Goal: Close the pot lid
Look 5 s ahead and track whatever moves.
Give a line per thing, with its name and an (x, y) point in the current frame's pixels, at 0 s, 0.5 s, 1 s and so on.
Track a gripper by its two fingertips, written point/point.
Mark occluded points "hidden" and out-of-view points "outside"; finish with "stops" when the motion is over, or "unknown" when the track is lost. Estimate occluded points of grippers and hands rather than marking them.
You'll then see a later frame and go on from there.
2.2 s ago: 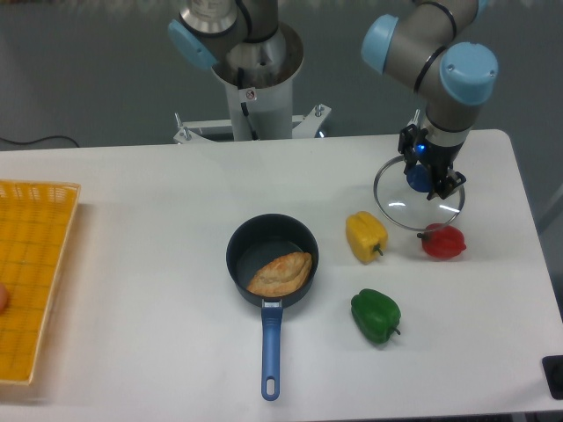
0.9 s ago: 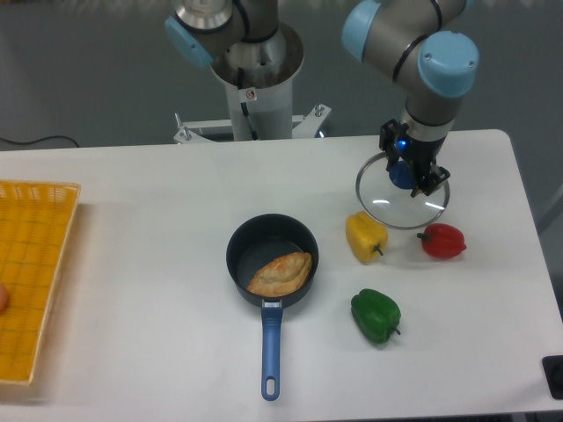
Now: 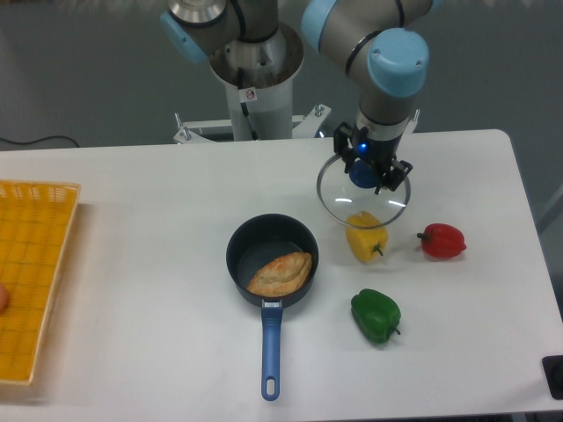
glass pot lid with blue knob: (363, 190) (332, 199) (304, 201) (299, 209) (297, 222) (293, 237) (289, 248) (286, 252) (282, 254) (278, 255) (274, 256)
gripper: (374, 189)/(352, 174) (342, 198)/(320, 185) (314, 198)/(291, 186) (311, 206)/(288, 194) (309, 220)/(286, 208) (304, 237)/(281, 225) (300, 246)/(276, 235) (297, 249)/(273, 238) (294, 250)/(270, 239) (290, 252)/(266, 241) (287, 253)/(263, 243)

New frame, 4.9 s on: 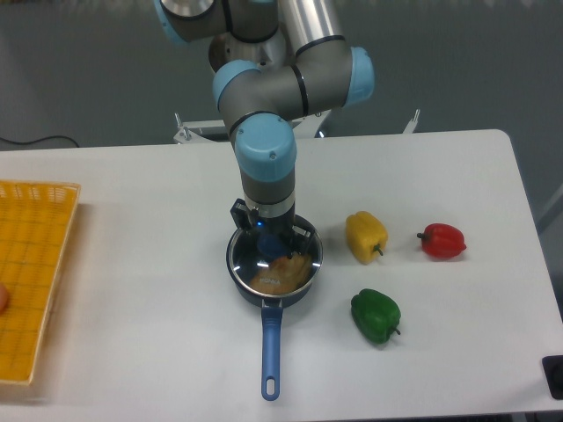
gripper: (287, 253)/(263, 243) (285, 253)/(261, 243) (284, 254)/(260, 244) (284, 254)/(260, 244) (284, 254)/(260, 243) (284, 254)/(260, 244) (283, 255)/(258, 244) (285, 256)/(257, 244) (286, 257)/(254, 242) (288, 257)/(253, 241) (292, 257)/(250, 237)

